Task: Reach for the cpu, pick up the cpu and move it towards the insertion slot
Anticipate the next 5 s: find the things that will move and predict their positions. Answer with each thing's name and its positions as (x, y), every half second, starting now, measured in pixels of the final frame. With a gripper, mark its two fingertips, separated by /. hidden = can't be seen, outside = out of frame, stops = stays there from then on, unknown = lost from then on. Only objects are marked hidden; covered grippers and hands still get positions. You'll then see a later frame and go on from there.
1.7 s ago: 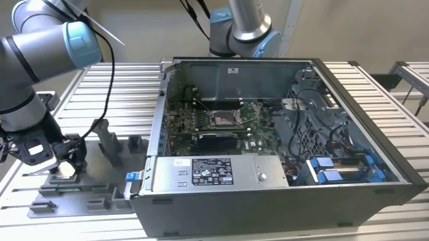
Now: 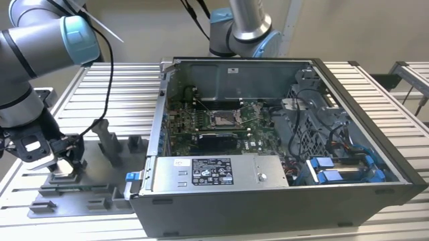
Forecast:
square silver CPU chip: (62, 167) (60, 165) (59, 163) (57, 160) (55, 158) (52, 155) (50, 151) (47, 149) (45, 146) (42, 143) (39, 139)
black two-finger gripper: (52, 169)/(76, 167) (50, 167)/(74, 165) (48, 165)/(73, 163) (46, 162)/(71, 161) (44, 160)/(69, 158) (42, 157)/(67, 155) (39, 154)/(65, 152) (37, 151)/(63, 149) (34, 148)/(61, 146) (31, 145)/(58, 143) (28, 141)/(55, 140)

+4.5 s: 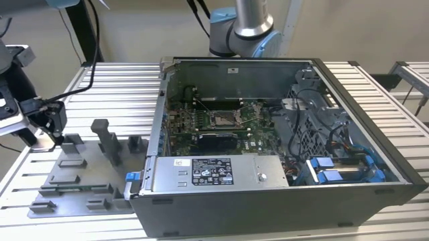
square silver CPU chip: (42, 143) (39, 139) (36, 136) (34, 132) (31, 129) (28, 126) (25, 123) (23, 121) (21, 118) (19, 115) (17, 112)
black two-finger gripper: (31, 145)/(58, 143) (28, 141)/(55, 140) (25, 138)/(53, 136) (22, 135)/(50, 133) (19, 131)/(48, 129) (16, 128)/(46, 126) (13, 125)/(44, 124) (11, 123)/(42, 121) (9, 120)/(40, 119) (7, 117)/(38, 116) (5, 114)/(37, 113)

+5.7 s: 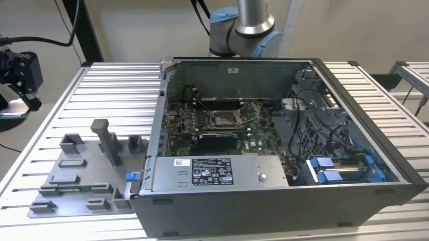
square silver CPU chip: (15, 108) (13, 106) (11, 104) (10, 102) (8, 100) (7, 98) (6, 97) (6, 96) (5, 95) stops
black two-finger gripper: (2, 110)/(34, 109) (1, 108)/(33, 107) (1, 106)/(31, 105) (0, 104)/(29, 102) (0, 102)/(28, 101) (0, 100)/(27, 99) (0, 99)/(26, 98) (0, 98)/(26, 97) stops

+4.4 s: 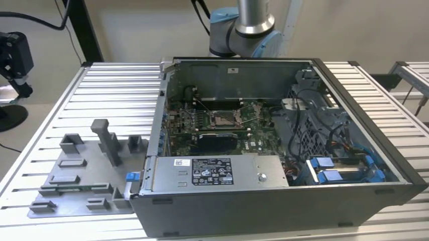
square silver CPU chip: (5, 94) (4, 93) (3, 92) (3, 91) (3, 90) (6, 90) (10, 90) (11, 90) stops
black two-finger gripper: (0, 96)/(25, 96) (0, 95)/(24, 95) (0, 94)/(24, 94) (0, 93)/(23, 93) (0, 92)/(23, 92) (0, 92)/(27, 92) (0, 92)/(30, 92) (0, 92)/(31, 92) stops

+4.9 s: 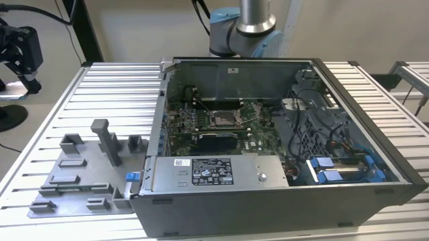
square silver CPU chip: (13, 90) (14, 90) (16, 90) (20, 90) (28, 90) (33, 90) (38, 90) (43, 89) (50, 89) (58, 89) (66, 89)
black two-finger gripper: (1, 92)/(34, 92) (1, 92)/(34, 92) (3, 92)/(36, 92) (7, 92)/(40, 92) (16, 92)/(49, 92) (20, 92)/(53, 91) (25, 92)/(57, 91) (30, 92)/(62, 91) (37, 92)/(69, 91) (45, 92)/(77, 91) (54, 92)/(85, 91)

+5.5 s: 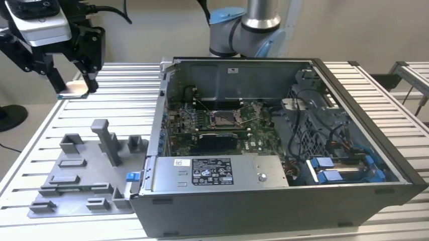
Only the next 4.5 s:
square silver CPU chip: (74, 89) (82, 89) (89, 89) (97, 88) (103, 88) (109, 88) (116, 88) (123, 88) (129, 87) (133, 87)
black two-finger gripper: (62, 92)/(92, 91) (69, 91)/(100, 91) (77, 91)/(107, 90) (84, 91)/(114, 90) (90, 91)/(120, 90) (96, 91)/(127, 90) (103, 90)/(133, 90) (109, 90)/(139, 90) (116, 90)/(146, 90) (119, 90)/(149, 90)

